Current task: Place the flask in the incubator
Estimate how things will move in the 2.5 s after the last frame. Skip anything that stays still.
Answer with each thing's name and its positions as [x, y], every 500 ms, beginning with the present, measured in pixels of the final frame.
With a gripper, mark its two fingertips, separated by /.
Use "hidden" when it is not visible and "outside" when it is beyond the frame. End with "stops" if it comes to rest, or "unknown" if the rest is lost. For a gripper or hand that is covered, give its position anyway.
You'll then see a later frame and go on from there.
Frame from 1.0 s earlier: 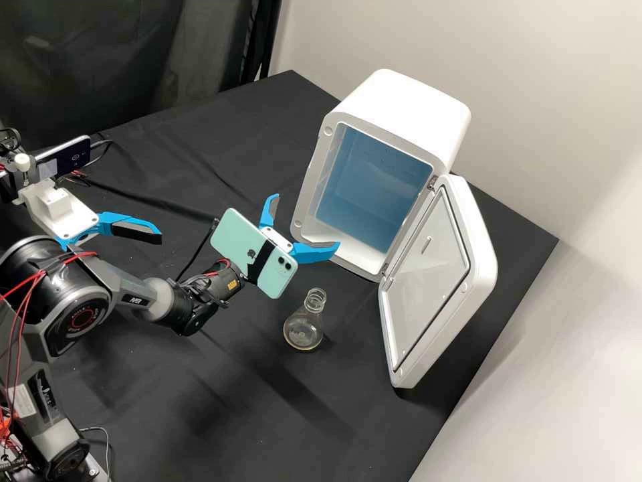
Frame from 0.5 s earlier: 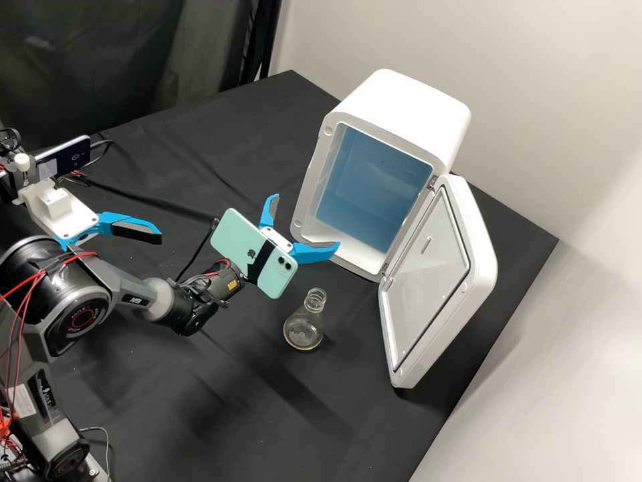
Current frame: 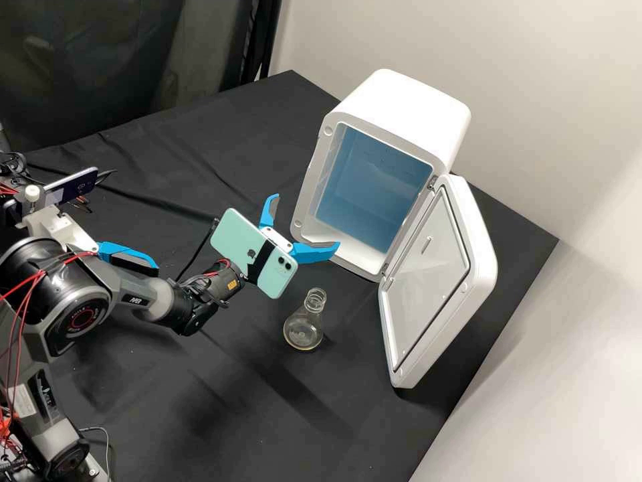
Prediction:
left gripper: [157, 271]/[90, 298] [156, 276]/[90, 302] [170, 265]/[110, 299] [181, 255]/[125, 297] [192, 244]/[144, 292] [204, 229]/[164, 279]

